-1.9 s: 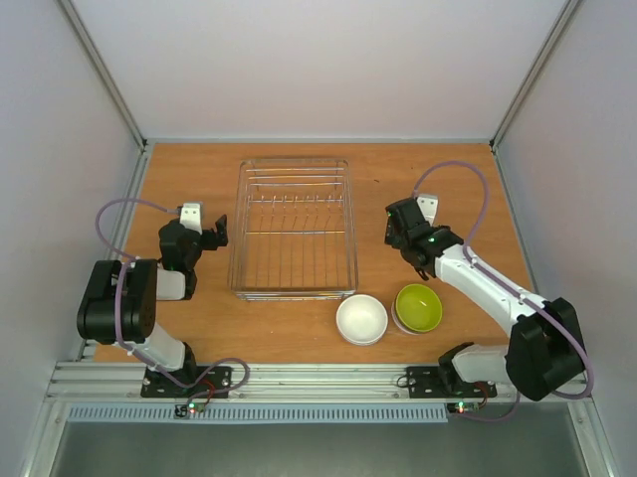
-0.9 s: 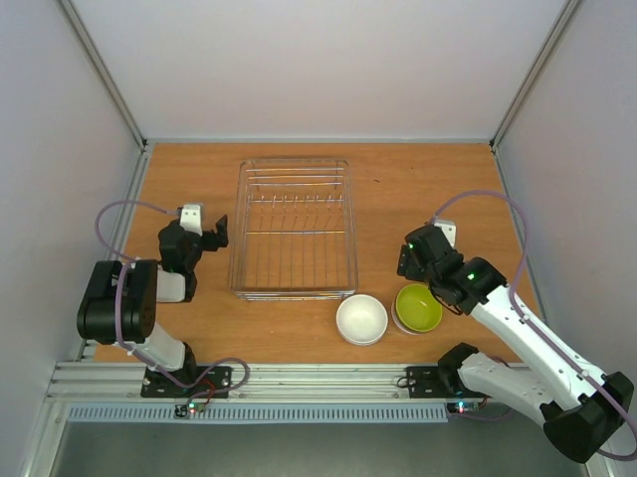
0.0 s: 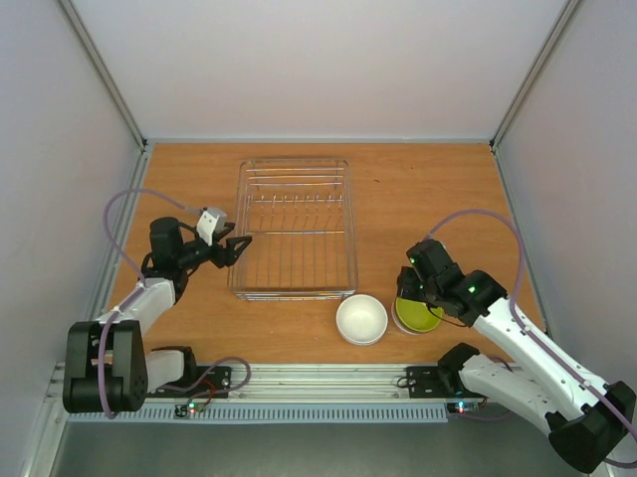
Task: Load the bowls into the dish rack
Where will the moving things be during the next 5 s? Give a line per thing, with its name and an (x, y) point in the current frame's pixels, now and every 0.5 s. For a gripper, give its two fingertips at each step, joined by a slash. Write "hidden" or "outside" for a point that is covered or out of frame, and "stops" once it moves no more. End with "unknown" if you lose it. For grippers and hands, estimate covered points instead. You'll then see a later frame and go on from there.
green bowl: (419, 307) (419, 307) (419, 307) (405, 285) (368, 268) (314, 272) (296, 279) (294, 279) (290, 270) (280, 245) (281, 244)
robot's left gripper: (235, 224)/(251, 237) (236, 226)/(252, 240) (236, 227)/(252, 242) (236, 229)/(252, 244) (230, 192)/(246, 207) (261, 218)/(276, 237) (281, 239)/(293, 261) (292, 266)/(293, 267) (290, 260)/(291, 262) (280, 226)/(281, 227) (286, 231)/(286, 232)
robot's right gripper: (401, 271)/(419, 275) (396, 283)/(408, 285) (396, 295)/(397, 295) (395, 291)/(395, 291) (338, 267)/(338, 267) (289, 286)/(289, 286) (275, 294)/(275, 294) (275, 294)/(275, 294) (282, 295)/(306, 272) (309, 257)/(337, 246) (290, 256)/(309, 247)

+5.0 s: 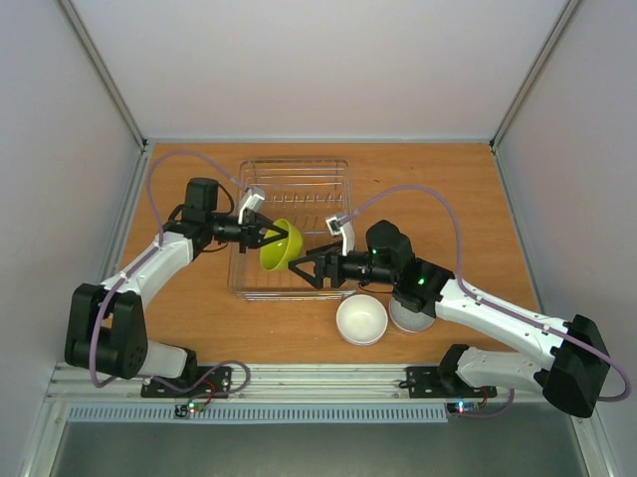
green bowl: (281, 244) (276, 244) (277, 244) (277, 244) (276, 243) (286, 232) hidden (317, 200) hidden (312, 208) (312, 208)
robot's left gripper: (286, 231)/(287, 232) (281, 229)/(281, 230) (279, 227)/(280, 228) (279, 226)/(279, 227) (280, 228)/(280, 229) (276, 218)/(280, 226) (251, 210)/(265, 220) (252, 210)/(266, 221) (254, 212)/(268, 223) stops
robot's right gripper: (290, 256)/(308, 247) (283, 249)/(299, 242) (285, 249)/(302, 244) (286, 248)/(305, 241) (277, 245)/(292, 239) (282, 240)/(295, 237) (298, 204)/(321, 198) (311, 202)/(332, 195) (303, 201)/(324, 193) (300, 215)/(333, 202) (339, 213)/(366, 209)

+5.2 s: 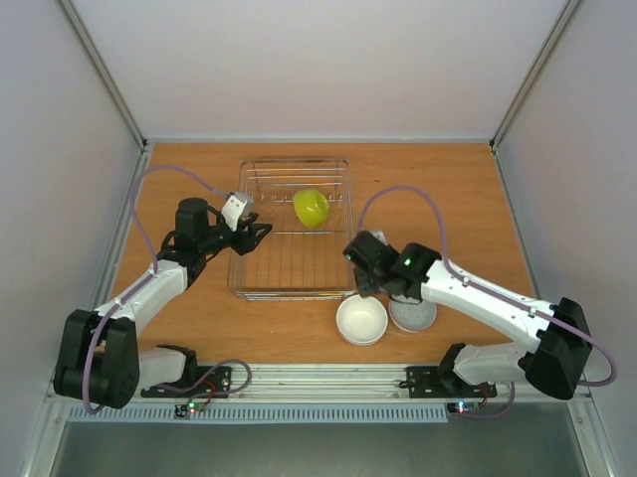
orange bowl with white inside: (361, 318) (361, 318) (360, 317) (358, 314) (361, 296) (332, 267) (302, 254) (295, 248) (289, 246) (287, 251) (287, 255)
robot's left gripper: (258, 214)/(271, 225) (260, 216)/(272, 227) (260, 216)/(272, 227) (260, 216)/(272, 227) (261, 216)/(274, 230) (272, 223)/(284, 239) (268, 222)/(281, 238) (272, 226)/(283, 242) (277, 230)/(278, 231) (282, 237)/(283, 238) (284, 242)/(284, 243)
robot's right gripper: (363, 269)/(378, 266) (371, 296)/(383, 294) (373, 299)/(379, 298) (381, 298)/(382, 298) (390, 283)/(390, 283) (352, 246)/(352, 246) (323, 232)/(323, 232) (315, 226)/(315, 226) (305, 226)/(305, 226) (302, 233)/(332, 225) (295, 240)/(315, 240)

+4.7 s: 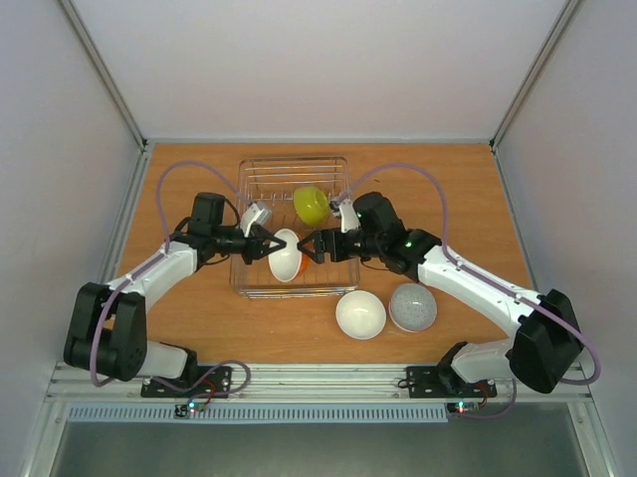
orange bowl with white inside: (288, 255) (286, 250) (286, 235) (286, 220) (280, 209) hidden (268, 201) stops
robot's left gripper: (284, 242)/(285, 242) (284, 242)/(284, 243) (278, 235)/(282, 241) (235, 202)/(258, 214) (232, 202)/(256, 213) (233, 204)/(256, 214) (220, 200)/(245, 208) (216, 202)/(241, 210) (219, 199)/(244, 207) (248, 211)/(267, 224) (254, 214)/(272, 228)
robot's right gripper: (300, 236)/(326, 233) (290, 242)/(306, 244) (291, 242)/(301, 244) (274, 212)/(296, 209) (270, 202)/(293, 194) (258, 199)/(281, 189) (257, 197)/(279, 188) (253, 202)/(285, 187) (266, 221)/(300, 205) (343, 245)/(363, 241) (375, 290)/(387, 288)

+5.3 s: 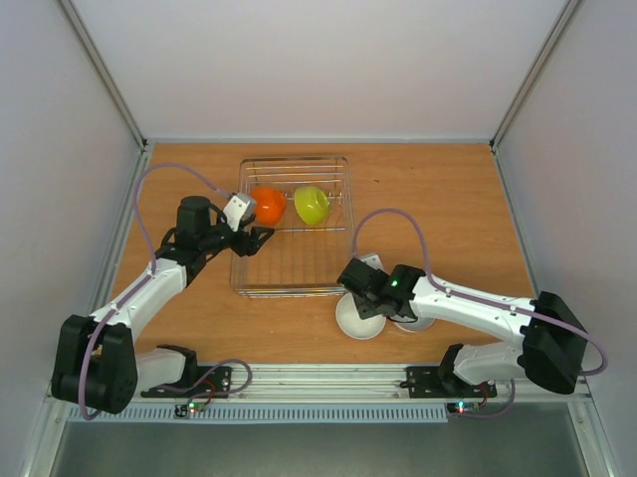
white bowl: (360, 315) (358, 312) (353, 309) (349, 295) (327, 260) (301, 238) (290, 241) (288, 248) stops
robot's left gripper: (257, 215)/(274, 230) (257, 215)/(274, 230) (257, 215)/(274, 230) (258, 216)/(275, 231) (268, 222)/(282, 240) (270, 225)/(283, 243) (272, 228)/(272, 228) (276, 236)/(276, 237) stops
robot's right gripper: (365, 290)/(376, 287) (365, 288)/(373, 286) (371, 291)/(371, 291) (378, 284)/(378, 284) (346, 232)/(346, 232) (320, 210)/(320, 210) (302, 221)/(302, 221) (309, 213)/(339, 206) (292, 231)/(319, 232) (288, 239)/(310, 243) (289, 241)/(304, 244)

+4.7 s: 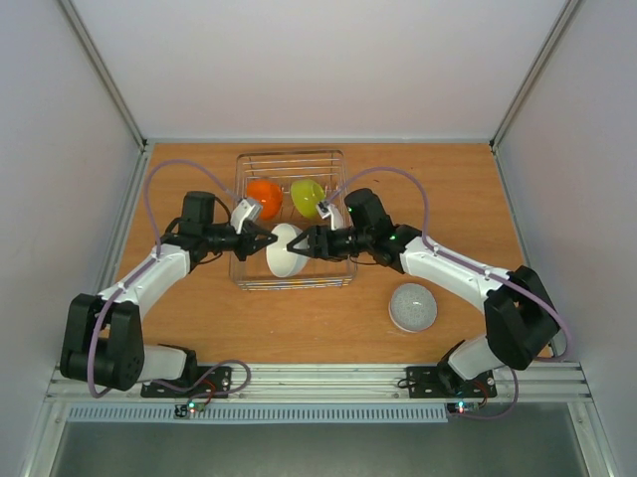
white bowl: (288, 250) (293, 250) (325, 246) (321, 245) (323, 242) (322, 244) (321, 246) stops
robot's left gripper: (276, 236)/(276, 236) (274, 232)/(278, 236) (262, 218)/(275, 232) (251, 210)/(268, 223) stops
robot's right gripper: (289, 240)/(304, 244) (293, 241)/(311, 242) (314, 234)/(340, 232) (301, 236)/(327, 223) (308, 241)/(329, 226) (310, 244)/(328, 228) (303, 252)/(328, 232) (298, 243)/(332, 225) (372, 259)/(388, 256) (389, 293)/(401, 292) (388, 300)/(391, 300)

